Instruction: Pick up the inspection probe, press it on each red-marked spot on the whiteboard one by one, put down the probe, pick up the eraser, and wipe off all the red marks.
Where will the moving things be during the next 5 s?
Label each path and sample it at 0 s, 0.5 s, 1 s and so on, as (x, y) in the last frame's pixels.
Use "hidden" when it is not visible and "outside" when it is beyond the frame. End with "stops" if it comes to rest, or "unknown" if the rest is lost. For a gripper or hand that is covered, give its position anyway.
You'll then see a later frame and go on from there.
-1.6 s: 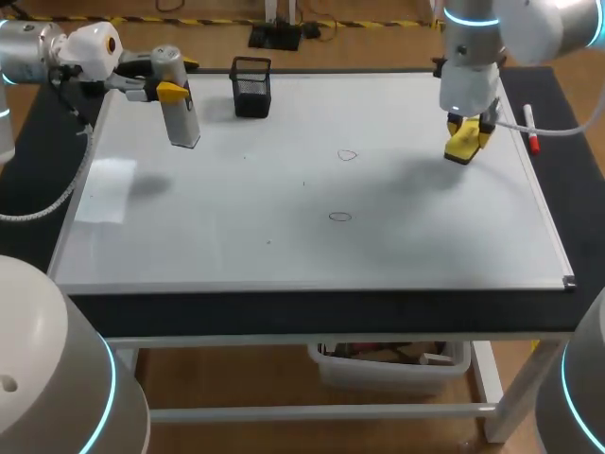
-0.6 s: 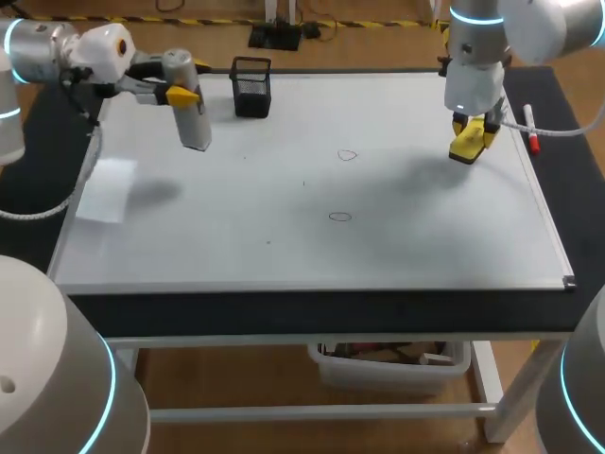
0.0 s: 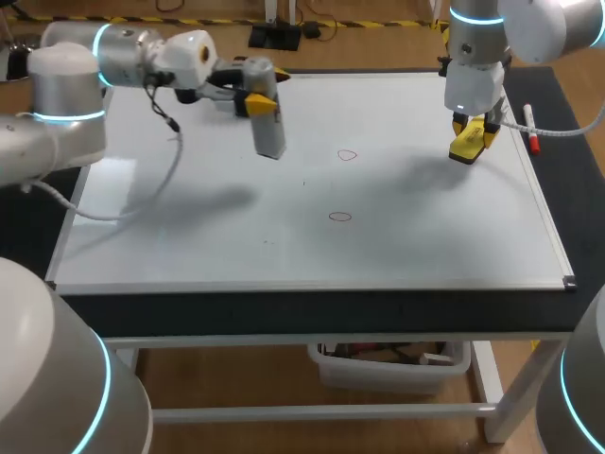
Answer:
grey inspection probe: (264, 108) (290, 108) (317, 109) (343, 110) (347, 111) (348, 113) (347, 114) (347, 114) (347, 113) (319, 105) (274, 93)
robot's left gripper: (276, 87) (321, 86) (351, 87) (359, 90) (363, 91) (363, 92) (363, 95) (362, 95) (363, 95) (349, 78) (294, 68)

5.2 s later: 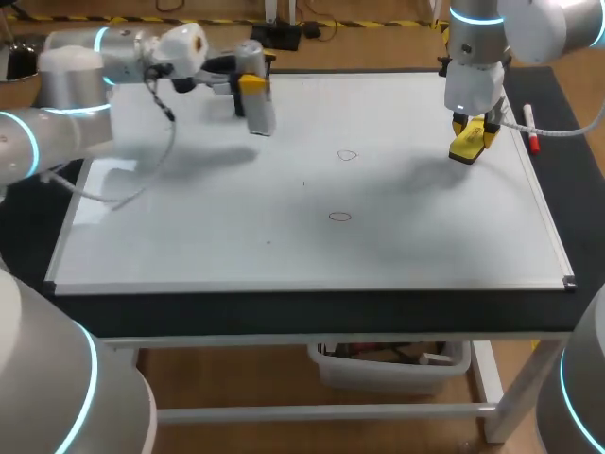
grey inspection probe: (255, 89) (208, 99) (194, 107) (190, 110) stops
yellow whiteboard eraser: (471, 139) (471, 139) (455, 137) (406, 136) (359, 143) (346, 149) (339, 154) (342, 157) (354, 157) (372, 155) (396, 147)
robot's left gripper: (267, 67) (220, 78) (203, 88) stops
robot's right gripper: (477, 138) (477, 138) (467, 136) (409, 131) (358, 138) (338, 144) (335, 150) (342, 154) (354, 154) (374, 153) (394, 144)

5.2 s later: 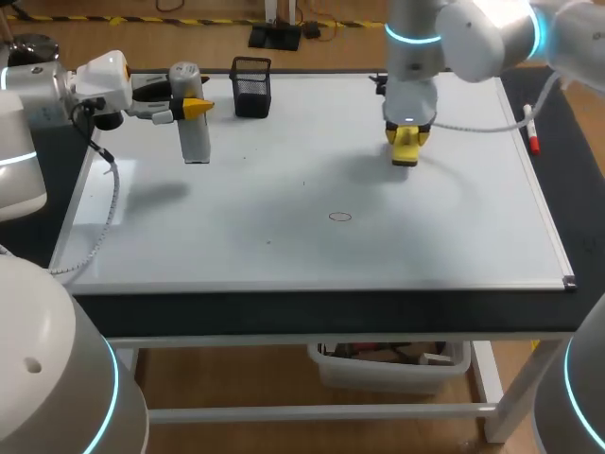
grey inspection probe: (190, 113) (190, 113) (197, 116) (204, 118) (257, 146) (302, 173) (329, 181) (339, 180) stops
yellow whiteboard eraser: (406, 143) (451, 139) (461, 138) (471, 137) stops
robot's left gripper: (203, 89) (203, 89) (203, 89) (215, 94) (273, 123) (315, 155) (349, 163) (355, 162) stops
robot's right gripper: (407, 140) (450, 135) (472, 134) stops

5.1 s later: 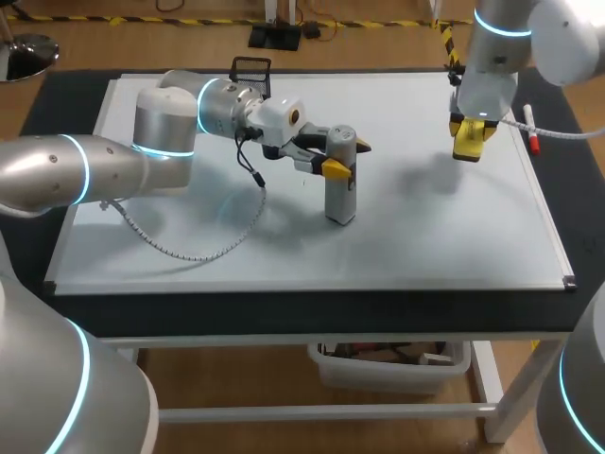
grey inspection probe: (340, 175) (340, 174) (312, 144) (251, 116) (203, 113) (177, 118) (169, 120) stops
yellow whiteboard eraser: (471, 137) (471, 137) (471, 137) (471, 137) (471, 137) (471, 137) (451, 156) (419, 188) (374, 207) (334, 221) (335, 222)
robot's left gripper: (357, 158) (357, 156) (330, 124) (261, 92) (215, 90) (182, 97) stops
robot's right gripper: (472, 133) (472, 133) (472, 134) (472, 134) (472, 134) (472, 134) (455, 149) (423, 186) (377, 203) (332, 219) (329, 219)

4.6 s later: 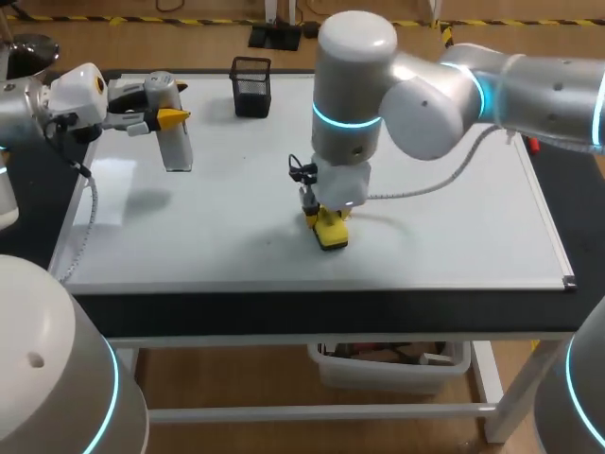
yellow whiteboard eraser: (327, 223) (337, 221) (351, 218) (368, 209) (371, 192) (365, 169) (359, 147) (348, 125) (335, 103) (326, 99) (322, 105)
robot's right gripper: (328, 220) (332, 220) (352, 215) (369, 209) (376, 190) (375, 192) (366, 150) (350, 117) (337, 100) (327, 95) (323, 101)

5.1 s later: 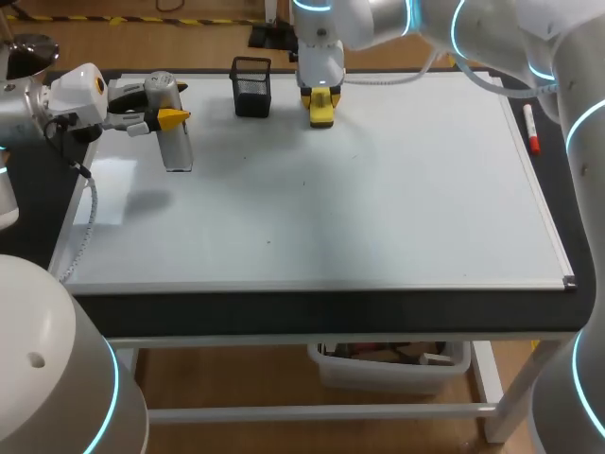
grey inspection probe: (169, 122) (169, 122) (169, 122) (169, 122) (169, 122) (169, 122) (186, 90) (213, 47) (231, 39) (250, 32) (249, 37)
robot's left gripper: (180, 98) (180, 98) (180, 98) (180, 98) (180, 98) (180, 98) (187, 77) (225, 19) outside outside outside
robot's right gripper: (323, 102) (326, 102) (345, 87) (377, 64) (401, 34) (422, 29) stops

